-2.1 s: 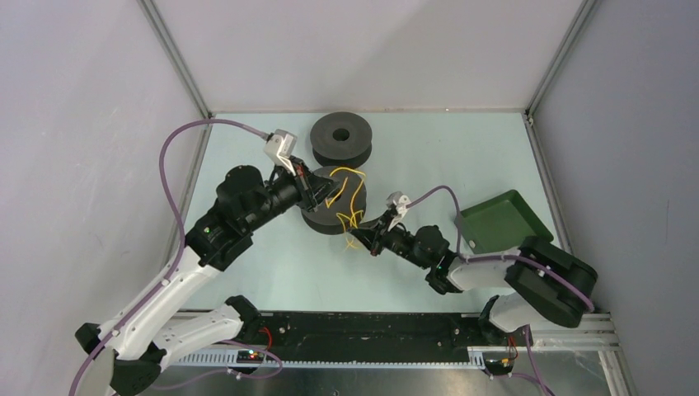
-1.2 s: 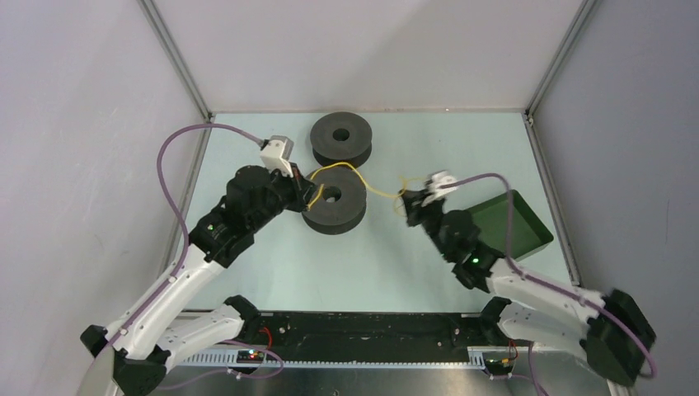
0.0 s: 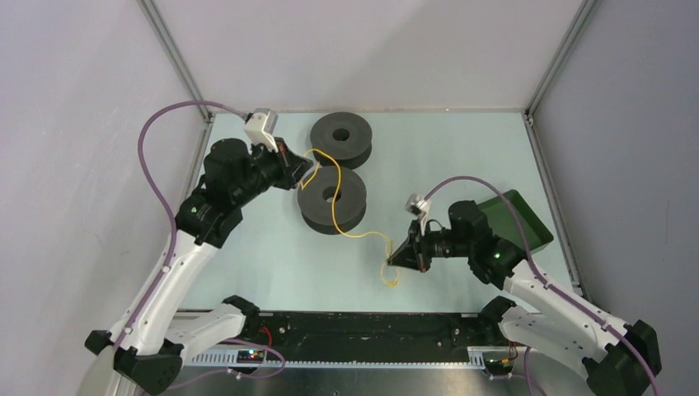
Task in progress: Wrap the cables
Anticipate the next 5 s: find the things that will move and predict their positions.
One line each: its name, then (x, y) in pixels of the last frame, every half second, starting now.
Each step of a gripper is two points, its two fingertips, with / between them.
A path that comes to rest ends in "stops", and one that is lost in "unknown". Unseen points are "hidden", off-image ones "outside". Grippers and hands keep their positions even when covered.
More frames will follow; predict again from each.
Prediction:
yellow cable: (349, 224) (351, 216) (385, 172) (406, 158) (391, 157) (366, 178) (347, 218) (346, 215) (348, 212) (348, 212) (353, 207)
robot's left gripper: (311, 162)/(311, 162) (296, 162)/(296, 162) (257, 171)/(257, 171) (238, 178)/(238, 178) (219, 178)/(219, 178) (264, 176)/(264, 176) (319, 202)/(319, 202) (327, 196)/(327, 196) (330, 195)/(330, 195) (327, 191)/(327, 191) (317, 185)/(328, 189)
robot's right gripper: (388, 261)/(388, 261) (385, 274)/(385, 274) (478, 170)/(478, 170) (547, 134)/(547, 134) (575, 132)/(575, 132) (518, 143)/(533, 149) (396, 191)/(405, 175) (328, 248)/(330, 224) (309, 224)/(314, 209) (311, 213)/(314, 209) (330, 189)/(330, 189)

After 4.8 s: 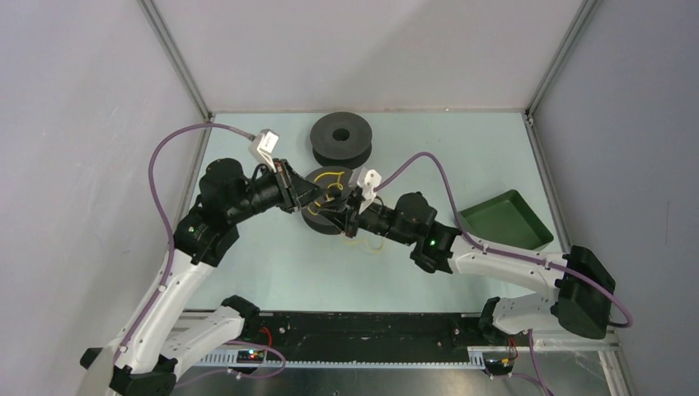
yellow cable: (348, 211) (365, 197) (378, 211) (379, 211) (377, 213) (376, 220) (376, 223) (393, 216) (410, 239) stops
robot's left gripper: (324, 188)/(327, 189) (317, 184)/(330, 203) (337, 182)/(348, 207) (354, 193)/(354, 194) (344, 188)/(344, 188) (350, 216)/(350, 216) (348, 217)/(348, 217) (302, 145)/(314, 147) (297, 139)/(308, 135) (306, 139)/(317, 132) (319, 135)/(323, 131)
robot's right gripper: (316, 206)/(316, 206) (366, 166)/(366, 166) (369, 183)/(369, 183) (369, 183)/(369, 183) (394, 181)/(398, 181) (369, 211)/(371, 192) (362, 206)/(362, 206) (418, 172)/(418, 172) (433, 186)/(433, 186) stops

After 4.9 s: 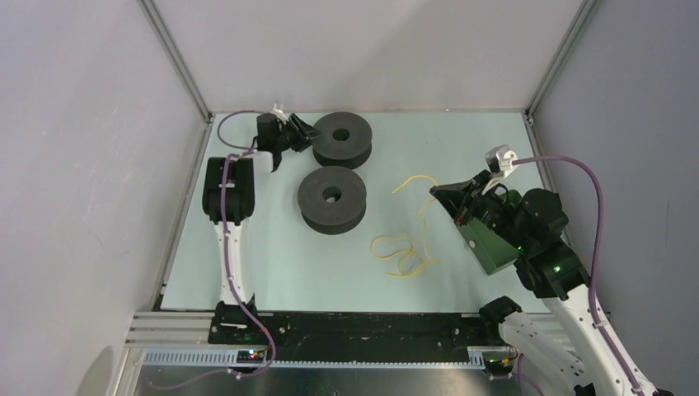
yellow cable: (410, 240) (410, 240) (410, 240) (428, 224) (461, 159) (443, 156) (412, 189) (415, 194) (419, 203) stops
dark grey spool: (341, 139) (322, 118) (303, 107) (318, 168) (331, 217) (343, 236) (351, 243) (352, 243) (351, 243) (351, 243) (345, 246)
robot's left gripper: (318, 137)/(323, 132) (318, 112)/(318, 112) (294, 90)/(294, 90) (319, 154)/(319, 154) (340, 220)/(340, 220) (355, 233)/(355, 233) (361, 230)/(365, 236) (343, 208)/(355, 219) (326, 210)/(340, 221) (327, 221)/(342, 232) (331, 221)/(345, 230)
robot's right gripper: (432, 188)/(432, 188) (432, 188)/(432, 188) (434, 187)/(434, 187) (458, 157)/(458, 157) (519, 12)/(519, 12) (452, 78)/(452, 78) (402, 157)/(402, 157) (382, 182)/(382, 182) (356, 211)/(356, 211) (354, 217)/(354, 217) (356, 221)/(356, 221)

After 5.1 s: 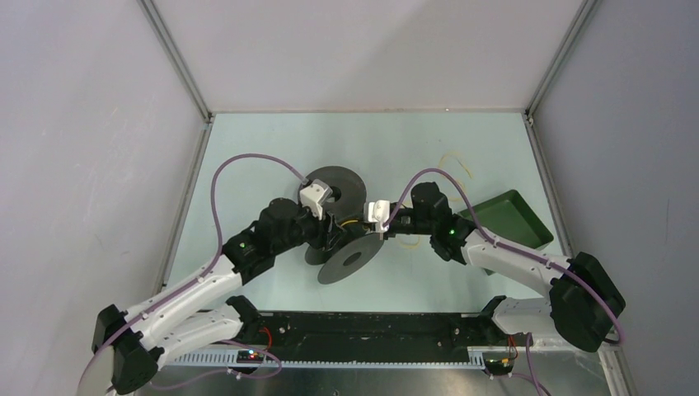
yellow cable: (419, 208) (419, 208) (419, 208) (418, 208) (413, 208) (409, 208) (406, 209) (400, 212) (369, 219) (353, 224) (335, 223)
dark grey spool: (343, 247) (340, 250) (341, 250) (343, 252) (333, 246) (325, 245) (321, 242) (316, 221) (297, 193) (288, 192) (289, 208)
robot's left gripper: (333, 222)/(344, 230) (333, 224)/(344, 232) (335, 229)/(340, 233) (337, 234)/(337, 234) (324, 227)/(324, 227) (314, 227)/(314, 227) (309, 225)/(309, 225) (299, 206)/(299, 206) (274, 182)/(274, 182) (268, 183)/(268, 183) (273, 197)/(273, 197)
robot's right gripper: (355, 221)/(355, 221) (353, 223)/(353, 223) (352, 224)/(352, 224) (356, 220)/(357, 212) (370, 226)/(375, 210) (372, 241)/(379, 228) (365, 241)/(372, 229) (362, 240)/(362, 240) (345, 247)/(345, 247) (328, 241)/(328, 241) (311, 224)/(311, 224)

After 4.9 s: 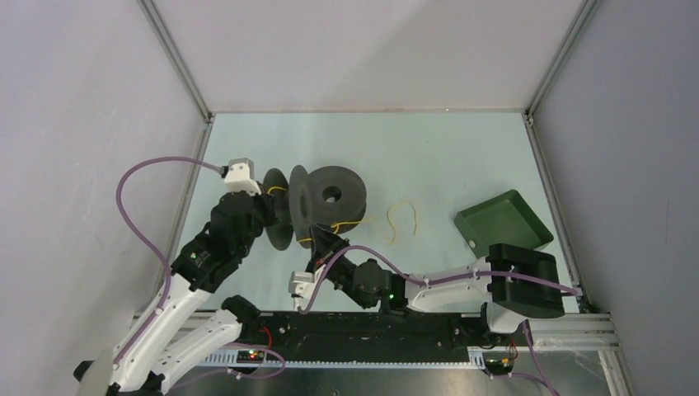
yellow cable: (336, 223) (326, 224) (324, 223) (327, 226) (333, 226) (319, 224) (315, 221) (309, 213) (301, 212) (292, 219) (300, 221)
dark grey spool: (288, 207) (295, 219) (302, 236) (307, 243) (309, 241) (309, 236) (305, 228) (297, 206) (289, 198) (281, 203) (288, 219)
robot's left gripper: (272, 196)/(272, 196) (282, 205)/(282, 205) (293, 219)/(293, 219) (298, 223)/(298, 223) (297, 220)/(297, 220) (295, 215)/(295, 215) (289, 208)/(289, 208) (279, 194)/(279, 194) (258, 178)/(258, 178) (254, 187)/(254, 187) (286, 206)/(286, 206)
robot's right gripper: (311, 225)/(311, 225) (315, 209)/(315, 207) (329, 193)/(330, 191) (348, 198)/(349, 196) (360, 214)/(363, 208) (361, 236)/(366, 225) (367, 247)/(372, 237) (370, 248)/(370, 248) (353, 268)/(353, 268) (337, 261)/(337, 261) (325, 227)/(325, 227)

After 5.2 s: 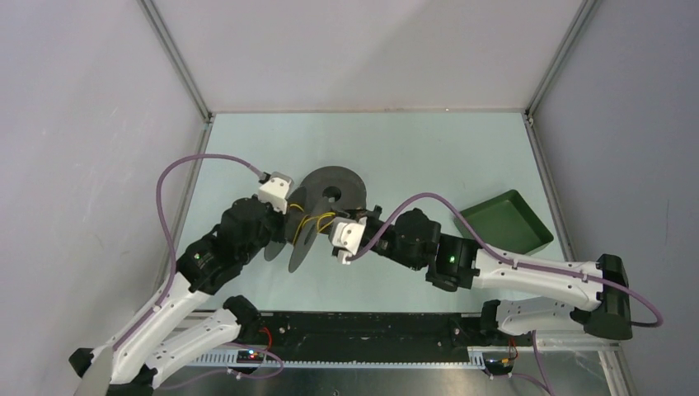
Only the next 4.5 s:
yellow cable: (306, 221) (317, 218) (323, 219) (317, 215) (313, 205) (312, 200) (312, 196) stops
dark grey spool: (294, 228) (304, 238) (313, 237) (316, 222) (317, 207) (317, 199) (314, 192) (310, 185) stops
robot's left gripper: (288, 211)/(288, 211) (299, 222)/(299, 222) (301, 218)/(301, 218) (298, 201)/(298, 201) (295, 189)/(295, 189) (293, 182)/(293, 182) (291, 179)/(291, 179) (283, 176)/(283, 176) stops
robot's right gripper: (331, 208)/(331, 208) (352, 189)/(352, 189) (365, 209)/(365, 208) (360, 223)/(362, 216) (344, 238)/(347, 222) (348, 235)/(353, 219) (360, 231)/(365, 215) (345, 231)/(355, 215) (348, 207)/(351, 203) (353, 216)/(353, 216)

